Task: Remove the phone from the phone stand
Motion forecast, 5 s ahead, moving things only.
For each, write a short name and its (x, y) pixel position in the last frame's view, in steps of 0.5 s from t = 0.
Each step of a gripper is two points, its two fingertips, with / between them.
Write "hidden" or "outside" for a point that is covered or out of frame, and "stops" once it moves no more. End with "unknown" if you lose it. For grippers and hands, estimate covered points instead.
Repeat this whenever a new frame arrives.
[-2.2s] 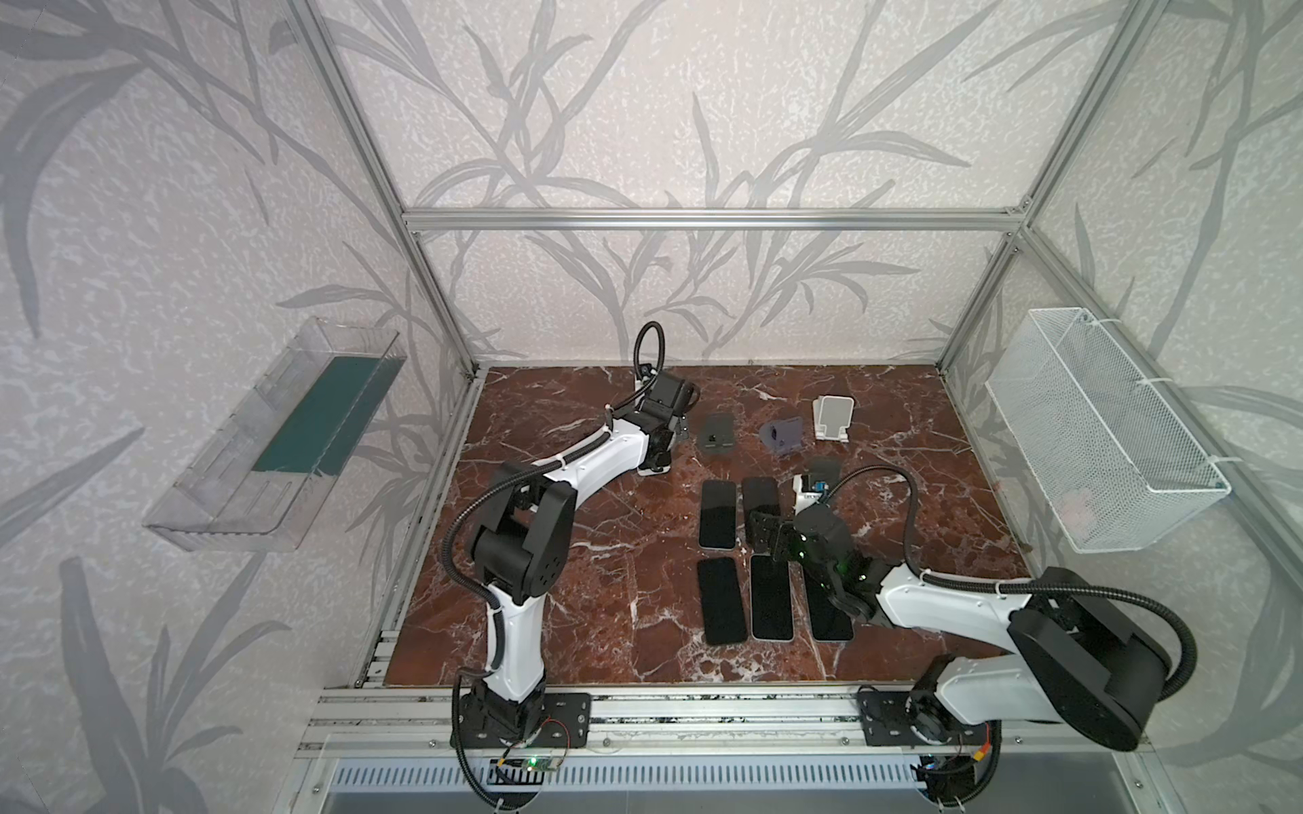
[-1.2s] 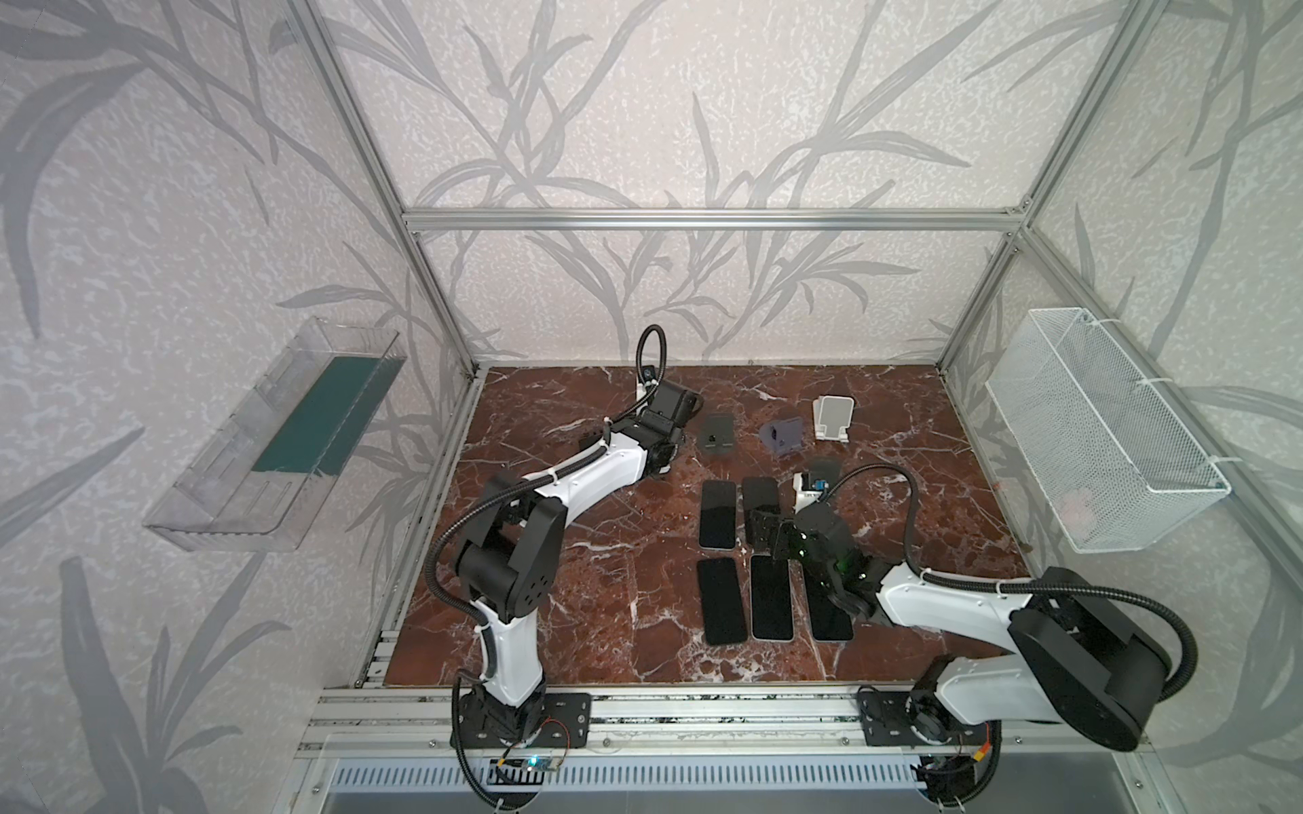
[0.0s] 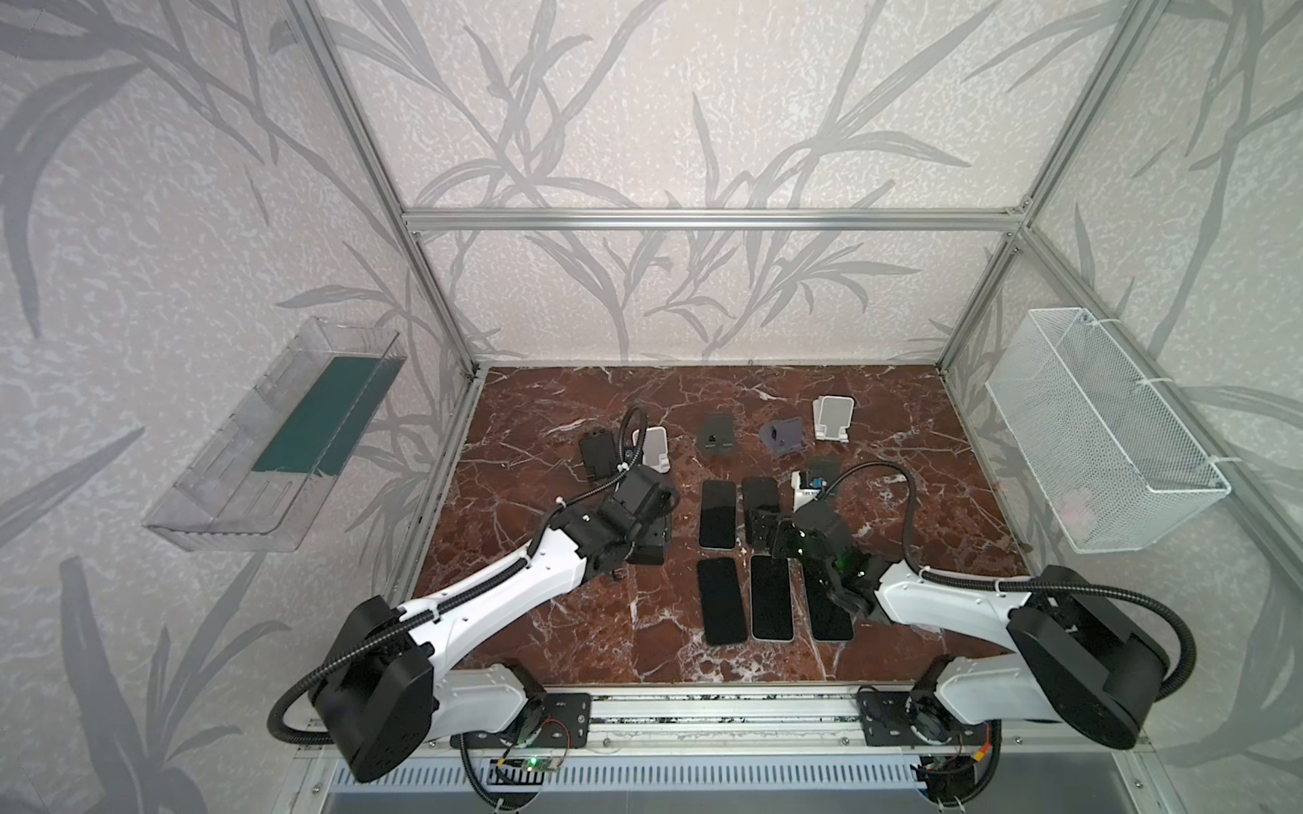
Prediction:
black smartphone: (651, 529) (658, 572) (664, 572) (664, 553) (668, 533) stops
robot's left gripper: (632, 509)/(669, 509) (644, 550)/(680, 550) (655, 544)/(691, 544) (656, 517)/(690, 518) (663, 509)/(695, 510) (666, 504)/(698, 504) (661, 502)/(695, 502) (657, 501)/(694, 500) (653, 467)/(698, 465) (587, 496)/(643, 492) (551, 507)/(606, 504)

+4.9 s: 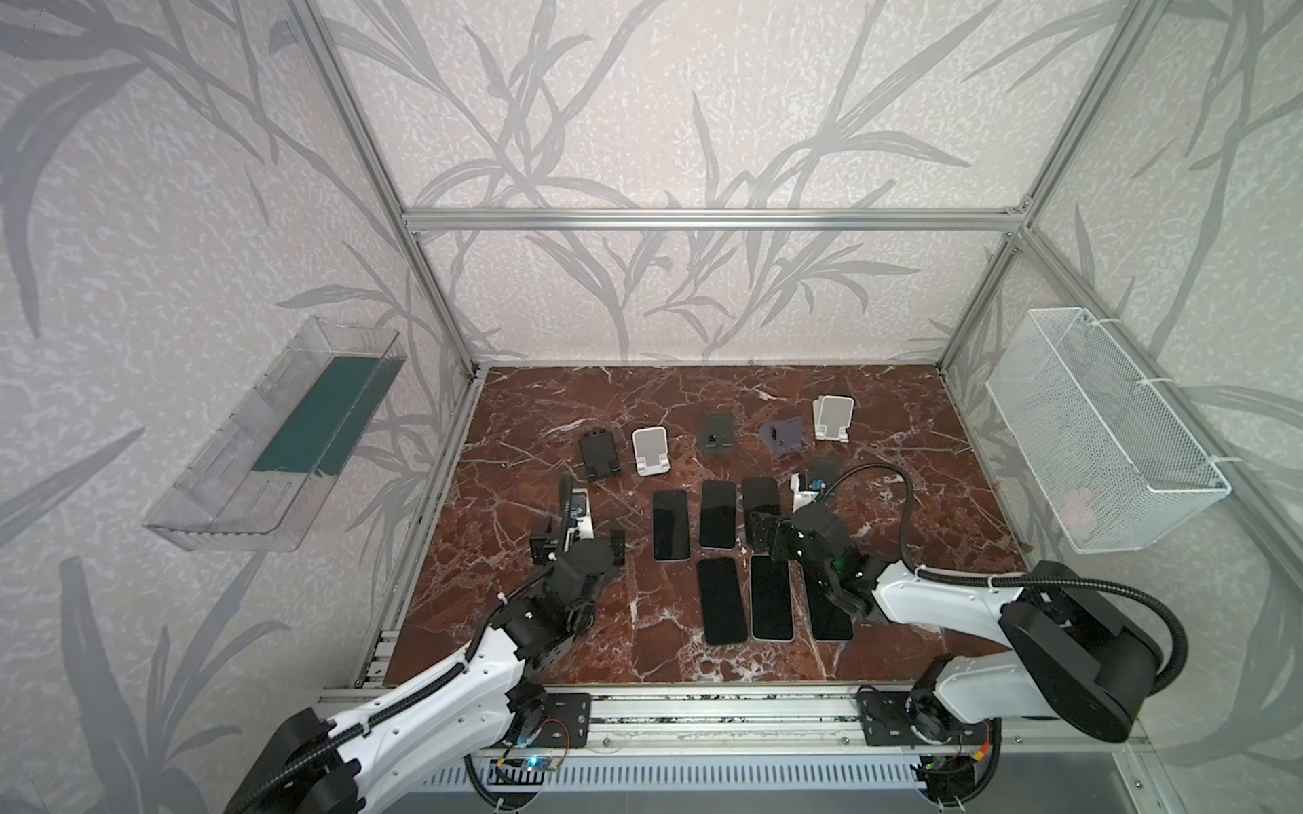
robot's left gripper: (558, 514)/(613, 513) (509, 492)/(565, 480) (504, 488)/(555, 477) (503, 469)/(552, 459) stops
robot's right gripper: (752, 516)/(797, 517) (752, 515)/(797, 517) (752, 515)/(796, 517) (751, 518)/(795, 519) (763, 493)/(811, 488) (827, 453)/(886, 448) (845, 492)/(899, 488) (846, 467)/(898, 466) stops

